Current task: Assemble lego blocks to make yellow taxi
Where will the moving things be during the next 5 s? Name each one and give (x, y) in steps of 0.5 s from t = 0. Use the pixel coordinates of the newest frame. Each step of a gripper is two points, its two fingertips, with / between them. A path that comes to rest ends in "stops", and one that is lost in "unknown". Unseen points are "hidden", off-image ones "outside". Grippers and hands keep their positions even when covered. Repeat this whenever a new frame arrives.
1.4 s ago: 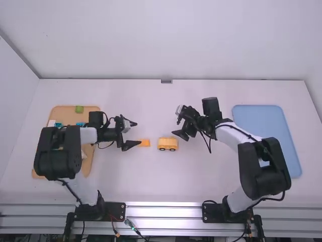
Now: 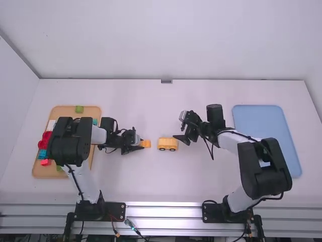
small yellow lego brick: (144, 143) (145, 143) (147, 134) (158, 137) (162, 137) (164, 139) (166, 140) stops
robot's left gripper: (144, 142)/(144, 148) (144, 141)/(144, 147) (146, 132)/(146, 137) (154, 134)/(154, 140) (163, 136)/(163, 142) (164, 137)/(164, 143) (167, 140)/(167, 146) stops
robot's right gripper: (173, 136)/(180, 117) (174, 139)/(179, 121) (176, 150)/(178, 130) (169, 153)/(171, 134) (167, 150)/(169, 133) (166, 148)/(167, 139) stops

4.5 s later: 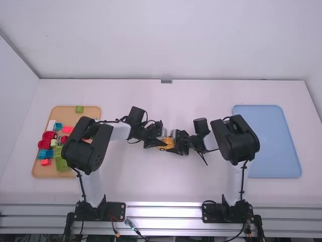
small yellow lego brick: (167, 141) (168, 141) (168, 141) (168, 141) (168, 139) (180, 127) (215, 117) (254, 131) (261, 138) hidden hidden
yellow wheeled lego car base: (168, 144) (169, 144) (170, 144) (170, 143) (169, 142) (181, 131) (215, 121) (253, 135) (260, 142) hidden hidden
robot's left gripper: (166, 139)/(166, 145) (168, 139)/(168, 145) (168, 139)/(168, 144) (169, 138)/(168, 144) (163, 134)/(162, 143) (137, 115)/(139, 133) (121, 108)/(130, 119) (110, 110)/(124, 111) (119, 103)/(134, 106) (136, 87)/(152, 97) (118, 100)/(133, 104)
robot's right gripper: (167, 149)/(167, 139) (167, 149)/(168, 139) (168, 149)/(168, 139) (168, 148)/(169, 138) (168, 148)/(169, 138) (169, 139)/(171, 129) (228, 119)/(238, 116) (253, 134)/(269, 139) (248, 136)/(268, 143) (227, 99)/(252, 98) (225, 94)/(246, 94)

